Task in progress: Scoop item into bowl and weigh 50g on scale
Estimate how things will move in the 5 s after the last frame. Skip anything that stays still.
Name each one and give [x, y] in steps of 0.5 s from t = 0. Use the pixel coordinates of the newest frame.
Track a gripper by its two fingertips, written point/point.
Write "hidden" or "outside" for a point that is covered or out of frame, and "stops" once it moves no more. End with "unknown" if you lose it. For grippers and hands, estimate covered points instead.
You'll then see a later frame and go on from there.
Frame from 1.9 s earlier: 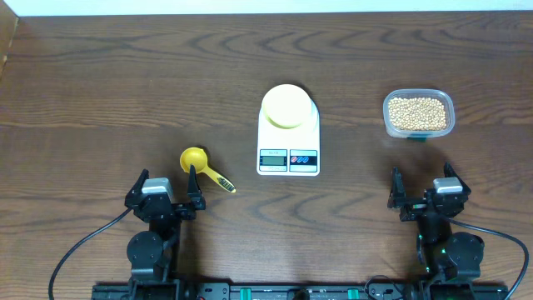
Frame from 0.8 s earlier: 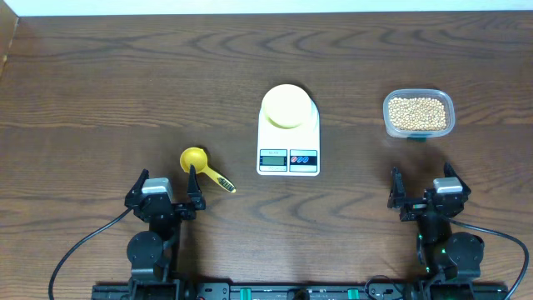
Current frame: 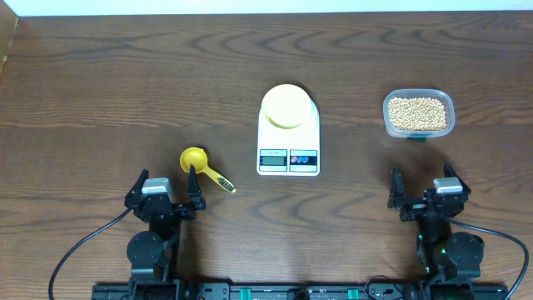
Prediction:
yellow measuring scoop: [204, 167] [204, 167] [204, 167] [204, 167] [204, 167] [204, 167] [205, 167] [177, 155] [163, 153] [193, 164] [229, 165]
robot's left gripper: [147, 170]/[191, 168] [146, 170]/[190, 168] [138, 169]/[184, 165] [113, 147]/[162, 131] [148, 159]/[185, 142] [170, 179]/[194, 162] [187, 166]/[188, 165] [145, 136]/[145, 134] [138, 159]/[139, 158] [174, 172]/[175, 171] [216, 169]/[217, 167]
robot's right gripper: [395, 170]/[442, 165] [395, 170]/[442, 165] [395, 170]/[442, 165] [395, 170]/[442, 165] [395, 170]/[442, 165] [395, 170]/[442, 165] [395, 170]/[442, 165] [395, 170]/[442, 165] [386, 171]/[423, 167] [363, 191]/[371, 184] [308, 199]/[316, 193]

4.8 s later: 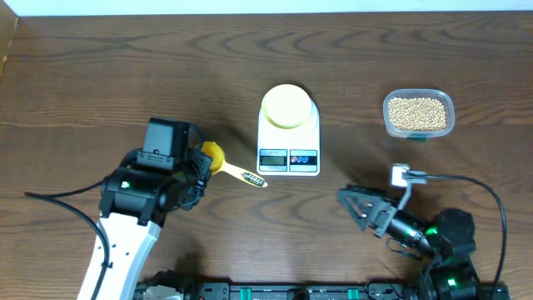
yellow measuring scoop: [223, 163] [237, 166] [250, 169] [263, 172] [263, 174] [273, 175] [318, 169] [357, 165] [396, 161] [404, 159] [404, 158]
robot's left gripper: [204, 171]/[205, 170] [231, 175]/[232, 174] [249, 171]/[250, 170] [245, 178]/[246, 177] [245, 178]/[246, 177] [237, 191]/[252, 165] [204, 181]/[228, 153] [250, 160]/[252, 159] [293, 165]/[294, 164] [298, 159]/[299, 158] [296, 154]/[297, 154]
robot's right gripper: [338, 194]/[345, 190] [272, 196]/[281, 189] [267, 185]/[272, 182] [269, 180]/[273, 178] [270, 180]/[272, 180] [271, 184]/[271, 184] [334, 183]/[334, 183] [389, 176]/[389, 176] [404, 168]/[404, 168] stops

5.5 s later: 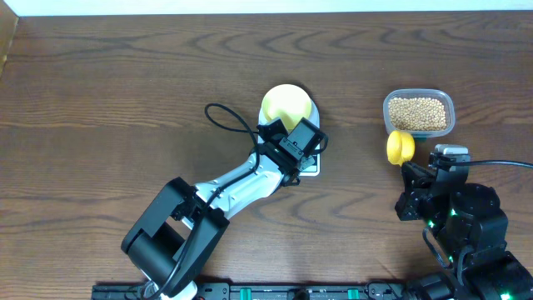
yellow measuring scoop: [404, 158] [404, 158] [404, 158] [400, 160] [396, 158] [390, 155] [390, 153] [390, 160] [390, 167] [390, 171] [388, 176]
robot's left gripper: [293, 157]/[294, 157] [295, 155]/[296, 155] [294, 158]/[295, 157] [286, 151]/[287, 150] [163, 178]/[208, 158] [191, 154]/[238, 178] [180, 161]/[226, 187] [179, 163]/[225, 188] [222, 177]/[257, 215] [208, 169]/[244, 207] [197, 156]/[232, 195]
robot's right gripper: [405, 165]/[405, 165] [405, 165]/[405, 165] [405, 165]/[405, 165] [404, 166]/[404, 166] [396, 170]/[396, 170] [391, 160]/[391, 160] [389, 161]/[389, 161] [395, 157]/[395, 157] [396, 169]/[396, 169] [393, 180]/[393, 180] [392, 181]/[392, 181]

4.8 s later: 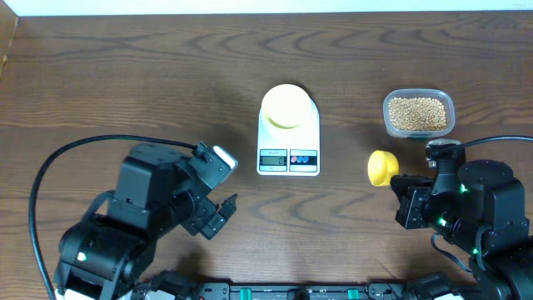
yellow measuring scoop: [389, 175] [387, 176] [386, 177] [393, 178] [416, 178] [440, 179] hidden hidden hidden [436, 111] [435, 106]
robot's left gripper: [195, 160]/[233, 197] [215, 155]/[241, 194] stops
robot's right gripper: [393, 180]/[393, 180] [392, 181]/[392, 181] [390, 182]/[390, 182] [387, 183]/[387, 183] [416, 162]/[416, 162] [440, 170]/[440, 170] [463, 180]/[463, 180] [471, 141]/[471, 141] [453, 107]/[453, 107] [434, 104]/[434, 104] [432, 102]/[432, 102]

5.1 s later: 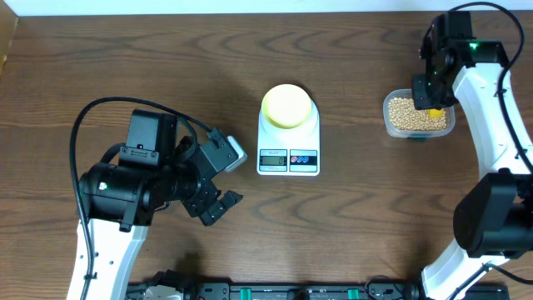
yellow measuring scoop: [435, 105] [431, 108] [420, 112] [427, 114] [441, 114] [449, 110] [440, 108] [404, 107] [353, 107] [326, 103] [310, 100]
robot's right gripper: [431, 100]/[431, 100] [428, 103]/[428, 103] [414, 112]/[414, 112] [428, 111]/[428, 111] [451, 112]/[451, 112] [464, 111]/[464, 111] [458, 108]/[458, 108] [418, 109]/[418, 109] [365, 109]/[365, 109] [330, 97]/[330, 97] [317, 101]/[317, 101]

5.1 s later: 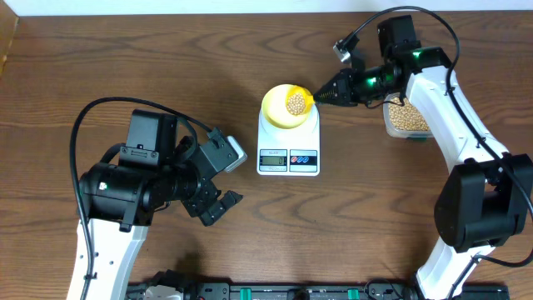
yellow measuring scoop: [306, 99] [299, 93] [309, 96] [306, 98] [303, 100] [299, 99] [296, 97] [296, 95] hidden hidden hidden
robot's right gripper: [316, 98]/[316, 98] [307, 92]/[307, 92] [313, 96]/[313, 96] [309, 99]/[309, 99] [304, 105]/[304, 105] [307, 104]/[307, 104] [303, 102]/[303, 102] [305, 93]/[305, 93] [424, 84]/[424, 84] [437, 114]/[437, 114] [434, 112]/[434, 112]

